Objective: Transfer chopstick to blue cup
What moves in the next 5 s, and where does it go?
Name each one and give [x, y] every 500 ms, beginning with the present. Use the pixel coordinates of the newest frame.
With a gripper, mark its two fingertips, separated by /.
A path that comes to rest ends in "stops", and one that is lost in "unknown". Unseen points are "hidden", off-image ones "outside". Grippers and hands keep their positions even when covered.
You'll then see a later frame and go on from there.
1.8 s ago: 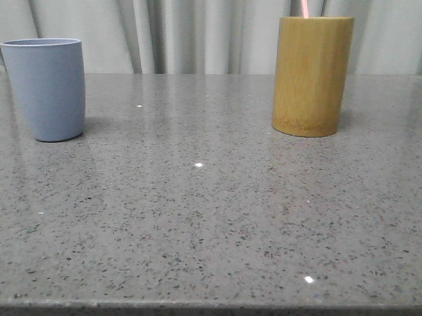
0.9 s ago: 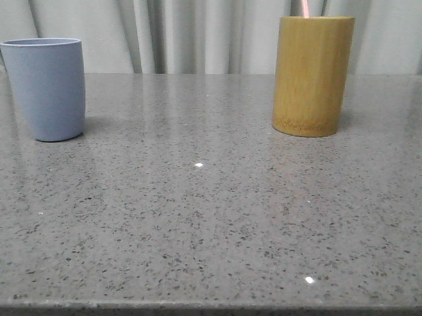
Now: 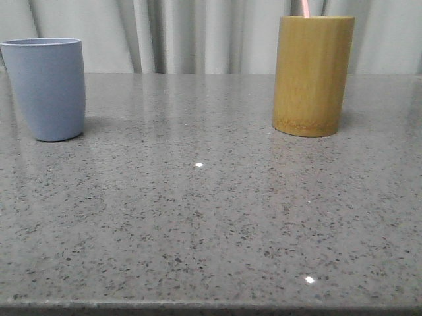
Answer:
blue cup: [47, 88] [47, 88] [47, 88] [47, 88] [47, 88] [47, 88] [53, 87] [84, 81] [174, 69] [176, 77] [179, 84]
black gripper: outside outside outside outside [1, 31]/[36, 32] [3, 60]/[33, 57] [13, 77]/[32, 73] [48, 73]/[57, 69] [144, 66]/[152, 63] [146, 66]/[159, 63] [149, 52]/[180, 50]

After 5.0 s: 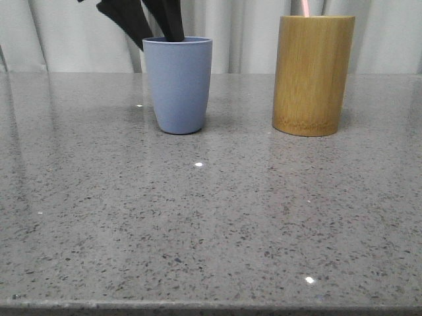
pink chopstick: [310, 41] [310, 41] [310, 41] [310, 41] [310, 41] [310, 41] [310, 41] [313, 38] [318, 18] hidden hidden

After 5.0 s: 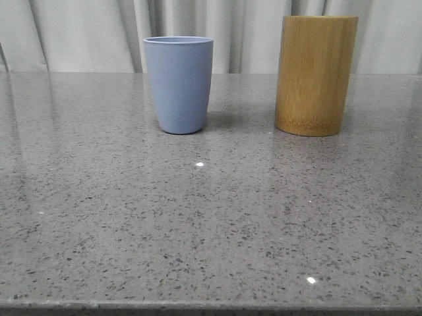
pink chopstick: hidden [173, 12] [166, 38] [165, 43] stops

